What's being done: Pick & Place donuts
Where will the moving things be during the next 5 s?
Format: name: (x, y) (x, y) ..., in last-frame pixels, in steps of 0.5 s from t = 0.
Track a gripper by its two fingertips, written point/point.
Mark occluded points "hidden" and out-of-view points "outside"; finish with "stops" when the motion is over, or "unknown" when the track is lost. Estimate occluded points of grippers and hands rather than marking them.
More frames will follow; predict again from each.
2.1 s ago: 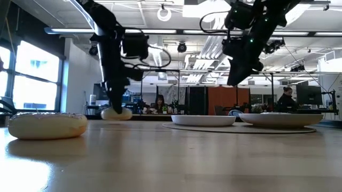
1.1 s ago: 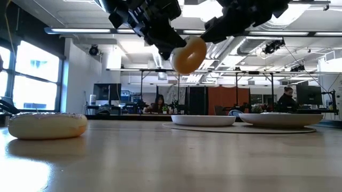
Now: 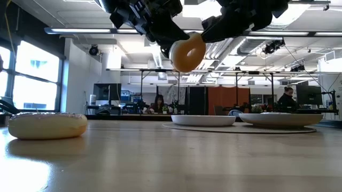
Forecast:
white-iced golden donut: (188, 52) (190, 51) (193, 66) (224, 82) (254, 99) (273, 109) stops
pink-iced sprinkled donut: (48, 126) (48, 126) (48, 126) (48, 126) (48, 126) (48, 126) (48, 126) (48, 126) (48, 126) (52, 121) (98, 114)
robot's left gripper: (188, 42)/(187, 40) (192, 41)/(191, 39) (191, 56)/(190, 54) (192, 65)/(193, 63) (183, 76)/(183, 74) (181, 77)/(180, 75) (152, 62)/(150, 58) (129, 31)/(126, 25) (123, 36)/(121, 30) stops
robot's right gripper: (200, 40)/(195, 42) (198, 42)/(198, 43) (206, 57)/(206, 57) (222, 79)/(222, 79) (257, 85)/(257, 85) (274, 101)/(275, 99) (265, 95)/(268, 91) (180, 43)/(183, 50) (105, 70)/(112, 75) (62, 112)/(72, 116) (78, 111)/(79, 111)

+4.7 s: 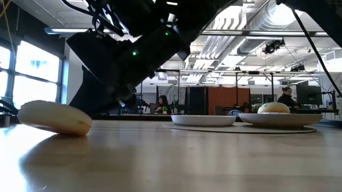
pink-iced sprinkled donut: (55, 118) (127, 112) (200, 105) (273, 99) (264, 107) stops
robot's left gripper: (123, 36)/(121, 29) (123, 36)/(122, 29) (125, 36)/(125, 32) (129, 35)/(129, 30) (129, 35)/(129, 30) (129, 35)/(129, 31) (129, 35)/(129, 31) (128, 36)/(128, 31) (127, 34)/(126, 27) stops
robot's right gripper: (69, 116)/(74, 118) (110, 80)/(110, 81) (237, 73)/(238, 73) (275, 93)/(275, 93) (259, 98)/(260, 96) (241, 83)/(245, 79) (154, 41)/(157, 46) (53, 33)/(60, 44) outside outside outside

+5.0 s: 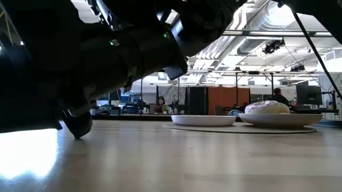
small pale round pastry: hidden (43, 50) (117, 75) (209, 107) (207, 114) hidden hidden hidden hidden hidden hidden
robot's left gripper: (127, 35)/(126, 27) (127, 35)/(126, 27) (123, 36)/(121, 29) (123, 36)/(121, 29) (123, 36)/(121, 29) (122, 37)/(121, 29) (95, 14)/(91, 4) (67, 2)/outside (88, 28)/(80, 16) (93, 60)/(87, 51) (93, 66)/(89, 56)
robot's right gripper: outside outside (196, 78)/(196, 78) (208, 100)/(208, 100) (201, 105)/(201, 105) (208, 104)/(210, 101) (226, 27)/(230, 27) (239, 2)/(241, 3) (256, 6)/(255, 11) (273, 13)/(269, 18) (272, 27)/(268, 32)

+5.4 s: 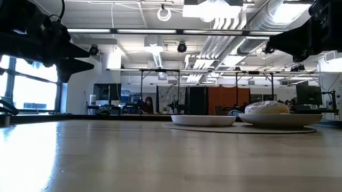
robot's right gripper: (269, 39)/(267, 42) (271, 57)/(269, 59) (276, 55)/(271, 57) stops

